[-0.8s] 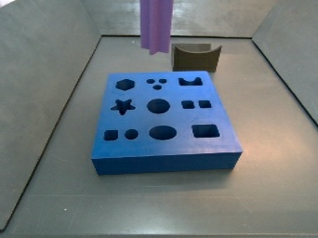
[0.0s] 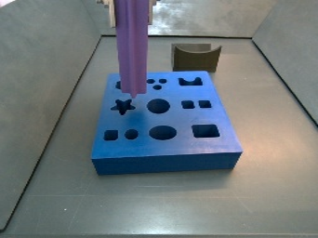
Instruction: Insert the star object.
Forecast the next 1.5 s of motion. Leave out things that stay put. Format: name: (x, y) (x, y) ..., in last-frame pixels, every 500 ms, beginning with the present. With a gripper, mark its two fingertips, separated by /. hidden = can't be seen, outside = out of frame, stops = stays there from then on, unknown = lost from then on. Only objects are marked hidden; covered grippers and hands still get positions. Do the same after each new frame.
purple star peg: (133, 44) (120, 60) (121, 75) (124, 88)
robot gripper: (113, 27)/(150, 24) (100, 45)/(136, 41) (103, 60)/(137, 57) (108, 76)/(139, 73)

